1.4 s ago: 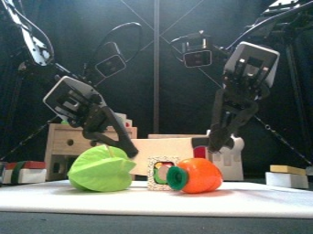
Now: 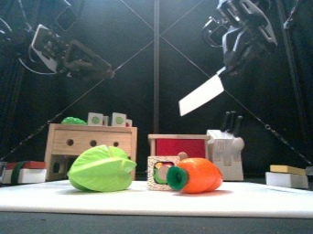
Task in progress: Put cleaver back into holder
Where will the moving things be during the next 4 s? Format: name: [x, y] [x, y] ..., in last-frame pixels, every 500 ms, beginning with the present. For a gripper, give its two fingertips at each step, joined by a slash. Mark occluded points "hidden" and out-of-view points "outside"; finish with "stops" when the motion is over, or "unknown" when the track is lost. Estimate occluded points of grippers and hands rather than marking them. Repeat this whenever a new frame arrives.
cleaver with black handle: [206, 90] [221, 102] [229, 109] [227, 111] [224, 113] [219, 117] [216, 120] [212, 127] [208, 138]
left gripper: [112, 77]/[114, 73] [104, 79]/[107, 75] [99, 81]/[102, 77] [98, 82]/[101, 78] [98, 82]/[101, 78] [97, 83]/[100, 79] [97, 84]/[99, 79] stops
right gripper: [224, 72]/[230, 74] [233, 82]/[239, 84] [237, 89]/[243, 91] [235, 91]/[241, 93] [230, 93]/[237, 94] [222, 96]/[228, 98] [217, 100]/[223, 101] [211, 100]/[219, 102] [210, 94]/[219, 96]

